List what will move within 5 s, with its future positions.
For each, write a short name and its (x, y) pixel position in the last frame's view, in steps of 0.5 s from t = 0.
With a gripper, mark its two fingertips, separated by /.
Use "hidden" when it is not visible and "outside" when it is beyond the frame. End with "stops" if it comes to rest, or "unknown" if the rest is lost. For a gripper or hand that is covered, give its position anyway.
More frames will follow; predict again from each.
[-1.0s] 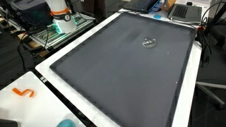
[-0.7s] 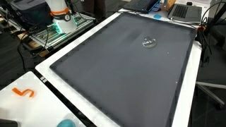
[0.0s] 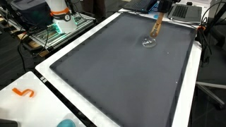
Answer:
wooden-handled rolling cutter: (157, 24) (159, 30) (158, 33) (156, 36) (156, 37) (155, 37) (154, 37) (154, 37) (152, 37) (151, 37) (150, 37)
gripper: (168, 11)/(159, 9) (169, 18)/(160, 17) (166, 23)/(157, 22) (164, 25)/(156, 24) (164, 25)/(155, 24) (163, 26)/(155, 24) (163, 26)/(154, 24) (161, 25)/(153, 24) (160, 25)/(152, 24) (159, 25)/(151, 24) (158, 25)/(149, 24)

